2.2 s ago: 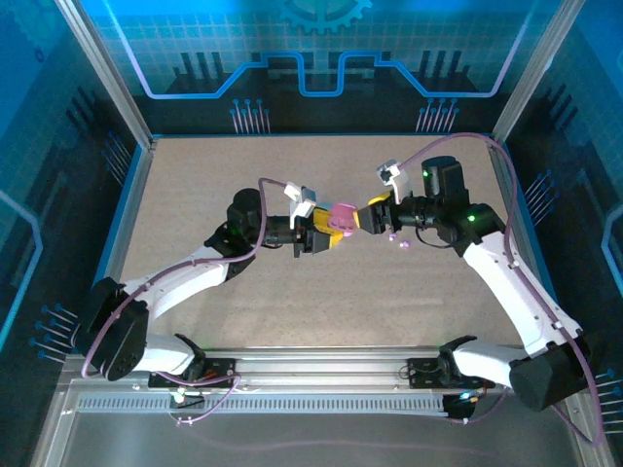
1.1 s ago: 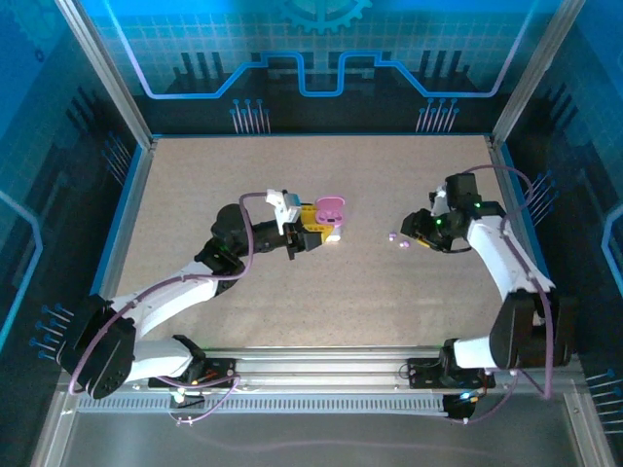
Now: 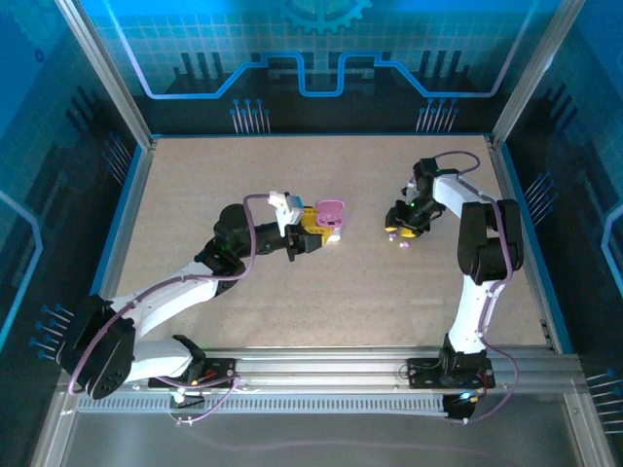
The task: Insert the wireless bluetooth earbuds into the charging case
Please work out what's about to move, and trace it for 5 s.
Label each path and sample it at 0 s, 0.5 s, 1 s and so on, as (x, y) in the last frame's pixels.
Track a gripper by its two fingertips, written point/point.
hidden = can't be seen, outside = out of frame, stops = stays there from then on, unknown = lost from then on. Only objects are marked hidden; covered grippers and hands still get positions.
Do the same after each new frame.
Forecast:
pink charging case: (330, 214) (330, 214) (330, 215) (330, 215) (330, 215) (328, 213) (321, 211) (319, 211) (319, 211) (316, 210) (310, 208)
pink earbud: (392, 236) (392, 236) (391, 236) (390, 236) (390, 236) (380, 243) (368, 265) (366, 271) (366, 271) (350, 248) (337, 229)
robot's left gripper: (327, 218)/(331, 228) (326, 219)/(331, 229) (326, 219)/(331, 229) (326, 219)/(331, 230) (326, 219)/(331, 230) (326, 219)/(331, 230) (317, 212)/(322, 223) (316, 214)/(322, 225) (317, 214)/(322, 225) (314, 214)/(320, 224) (305, 211)/(312, 221)
robot's right gripper: (388, 229)/(401, 234) (385, 233)/(396, 237) (383, 233)/(394, 237) (383, 233)/(393, 235) (385, 234)/(393, 235) (376, 238)/(382, 238) (361, 270)/(368, 268) (360, 269)/(368, 269) (362, 269)/(368, 269) (351, 248)/(356, 249) (332, 223)/(333, 226)

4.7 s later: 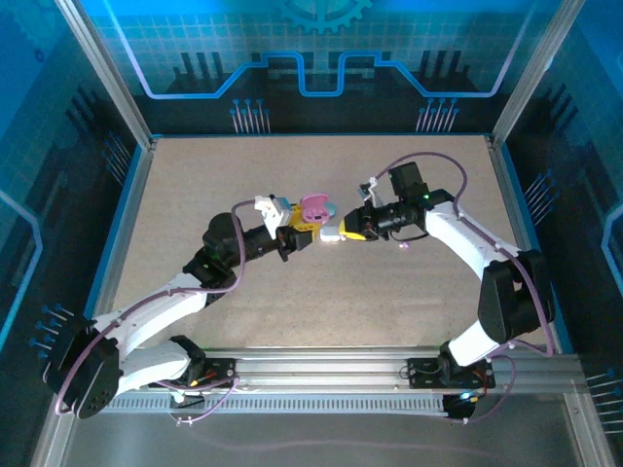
pink charging case: (314, 209) (308, 207) (312, 211) (322, 218) (332, 219) (337, 217) (339, 218) stops
pink earbud: (343, 236) (333, 225) (334, 223) (336, 219) (339, 216) (338, 217) (334, 221) stops
robot's left gripper: (312, 213)/(318, 222) (304, 211)/(312, 220) (307, 213)/(314, 223) (319, 222)/(325, 232) (331, 222)/(337, 233) (335, 218)/(341, 228) stops
robot's right gripper: (340, 231)/(343, 233) (332, 219)/(332, 221) (333, 216)/(333, 219) (336, 212)/(337, 215) (339, 208)/(340, 211) (337, 210)/(339, 212) (334, 214)/(336, 216) stops

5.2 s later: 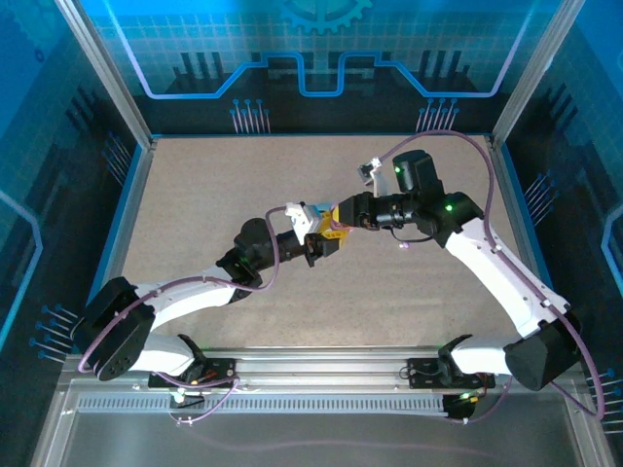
robot's right gripper: (335, 216)/(341, 217) (336, 218)/(342, 220) (342, 219)/(349, 220) (399, 208)/(409, 213) (404, 240)/(414, 247) (399, 241)/(410, 249) (397, 240)/(408, 247) (393, 235)/(402, 240) (392, 236)/(402, 239) (393, 242)/(401, 243) (393, 242)/(401, 243)

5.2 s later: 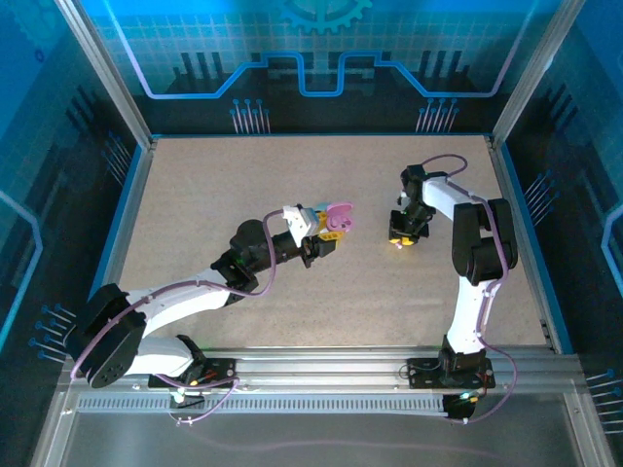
pink earbud: (399, 244) (397, 244) (386, 240) (367, 231) (347, 223) (341, 220) (339, 221) (338, 222) (338, 223) (338, 225) (342, 228)
robot's left gripper: (335, 220)/(341, 231) (335, 220)/(341, 231) (327, 213)/(334, 223) (320, 212)/(327, 221) (325, 217)/(330, 227) (328, 220)/(333, 231) (329, 220)/(333, 231) (329, 221)/(334, 231) (329, 221)/(334, 231) (330, 221)/(334, 231) (333, 226)/(337, 237)
robot's right gripper: (394, 241)/(401, 243) (395, 241)/(400, 243) (382, 222)/(386, 224) (357, 212)/(359, 214) (345, 214)/(347, 215) (339, 214)/(341, 215) (338, 215)/(340, 216) (336, 216)/(341, 216) (336, 215)/(343, 216) (341, 211)/(350, 211) (358, 190)/(369, 195)

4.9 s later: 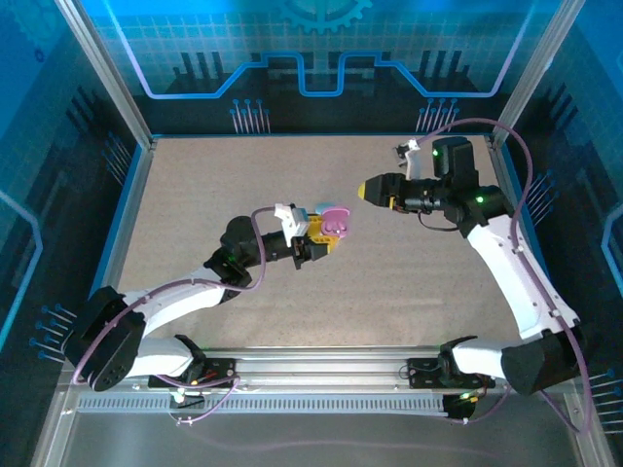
pink charging case: (335, 222) (340, 226) (340, 226) (341, 226) (340, 225) (339, 224) (338, 224) (348, 234) (336, 259) (334, 267) (335, 267)
robot's left gripper: (332, 225)/(336, 236) (337, 228)/(341, 240) (338, 229)/(342, 241) (337, 226)/(341, 238) (337, 222)/(342, 234) (338, 222)/(343, 233) (337, 220)/(345, 238) (326, 213)/(339, 238) (305, 201)/(328, 227) (300, 201)/(326, 227) (258, 197)/(292, 212)
robot's right gripper: (360, 192)/(371, 195) (347, 187)/(359, 194) (341, 198)/(352, 203) (344, 212)/(355, 216) (349, 224)/(355, 230) (343, 222)/(346, 227) (345, 220)/(346, 223) (357, 222)/(361, 226) (337, 258)/(341, 261) (336, 262)/(348, 268) (378, 215)/(403, 217)

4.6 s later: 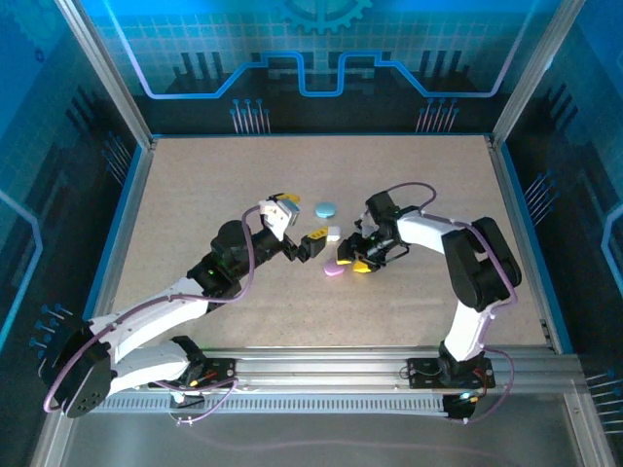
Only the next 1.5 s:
robot's left gripper: (299, 200)/(326, 226) (233, 199)/(269, 206) (199, 222)/(232, 222) (197, 220)/(230, 217)
robot's right gripper: (339, 262)/(353, 268) (400, 208)/(430, 211) (406, 226)/(433, 222) (399, 222)/(431, 217)

